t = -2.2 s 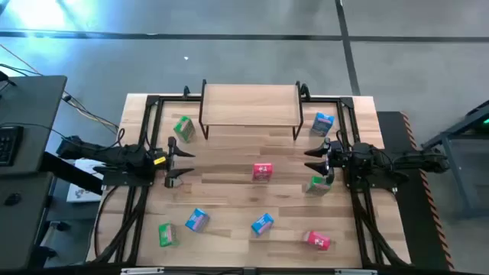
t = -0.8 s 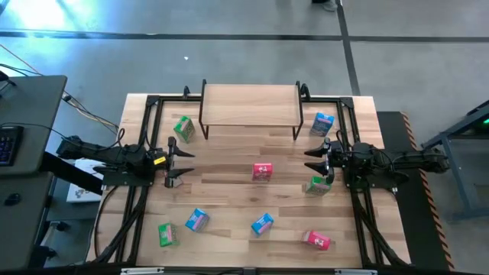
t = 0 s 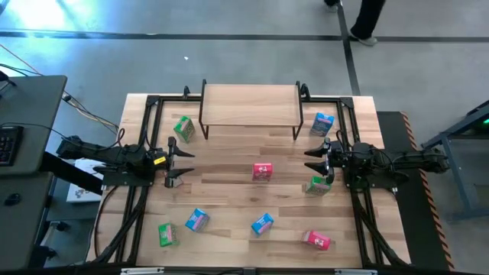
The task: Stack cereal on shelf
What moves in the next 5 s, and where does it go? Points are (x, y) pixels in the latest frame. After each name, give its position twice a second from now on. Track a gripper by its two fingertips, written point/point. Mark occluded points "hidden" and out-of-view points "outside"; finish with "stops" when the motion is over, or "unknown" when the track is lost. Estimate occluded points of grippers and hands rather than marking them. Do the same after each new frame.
robot's left gripper: (195, 158)/(194, 170) (195, 158)/(194, 170) (195, 156)/(194, 166) (191, 143)/(192, 154) (180, 126)/(182, 135) (168, 120)/(174, 127) (168, 124)/(176, 130) (172, 133)/(181, 136) (170, 126)/(179, 130) (173, 122)/(183, 128) (175, 123)/(185, 129)

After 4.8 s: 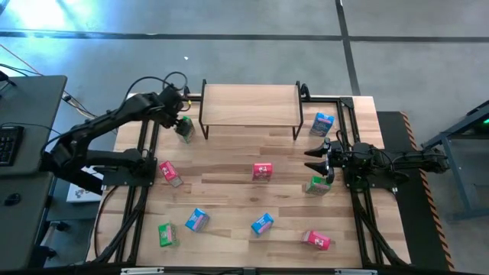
green cereal box: (184, 129) (184, 129) (184, 129) (183, 127) (182, 110) (189, 81) (207, 68) (209, 74) (211, 80) (213, 84) (214, 85)
robot's left gripper: (175, 122)/(185, 128) (175, 124)/(185, 130) (178, 126)/(183, 129) (176, 128)/(180, 130) (169, 107)/(172, 111) (178, 77)/(182, 83) (200, 65)/(203, 71) (208, 73)/(209, 79) (209, 77)/(209, 83) stops

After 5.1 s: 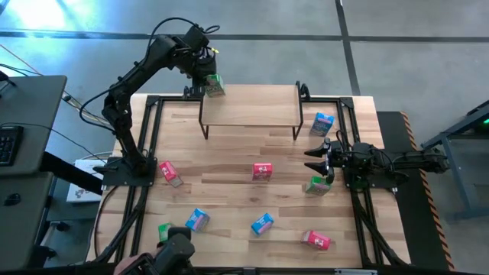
robot's left gripper: (208, 80)/(208, 85) (209, 80)/(208, 86) (210, 81)/(209, 86) (210, 80)/(210, 88) (211, 78)/(211, 87) (211, 78)/(211, 87) (210, 74)/(210, 86) (202, 67)/(204, 79) (212, 84)/(213, 97) (221, 110)/(221, 122) (220, 115)/(225, 126)

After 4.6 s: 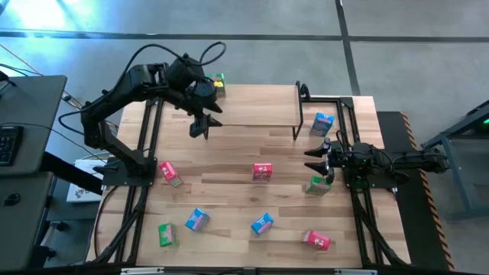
robot's left gripper: (221, 114)/(222, 126) (220, 117)/(225, 127) (219, 132)/(226, 141) (219, 138)/(226, 146) (218, 138)/(226, 146) (216, 133)/(224, 141) (201, 131)/(208, 140) (187, 134)/(192, 146) (182, 132)/(186, 144) stops
robot's right gripper: (304, 163)/(304, 154) (304, 163)/(304, 154) (304, 163)/(304, 154) (304, 164)/(304, 155) (307, 166)/(305, 155) (327, 146)/(322, 133) (306, 156)/(304, 142) (285, 177)/(283, 163) (268, 183)/(269, 167) (263, 176)/(266, 161) (266, 174)/(268, 160)

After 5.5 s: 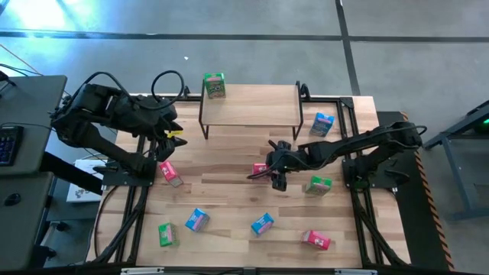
pink cereal box: (262, 172) (261, 172) (256, 164) (256, 133) (261, 95) (276, 76) (286, 81) (287, 90) stops
robot's left gripper: (183, 130)/(187, 142) (183, 130)/(187, 142) (182, 123)/(188, 135) (184, 108)/(192, 118) (190, 93)/(199, 103) (189, 84)/(198, 93) (188, 81)/(196, 91) (194, 87)/(201, 98) stops
robot's right gripper: (266, 174)/(268, 162) (266, 173)/(267, 165) (260, 169)/(262, 161) (260, 136)/(262, 127) (268, 95)/(270, 86) (280, 75)/(283, 66) (292, 84)/(294, 76) (293, 91)/(295, 83) stops

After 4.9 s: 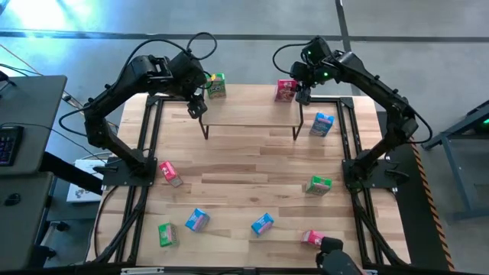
robot's right gripper: (292, 91)/(294, 84) (292, 92)/(294, 83) (293, 89)/(295, 78) (296, 88)/(299, 78) (304, 93)/(308, 82) (316, 105)/(321, 95) (320, 121)/(325, 112) (323, 125)/(330, 113) (323, 125)/(330, 114) (322, 127)/(329, 117) (323, 126)/(327, 120)

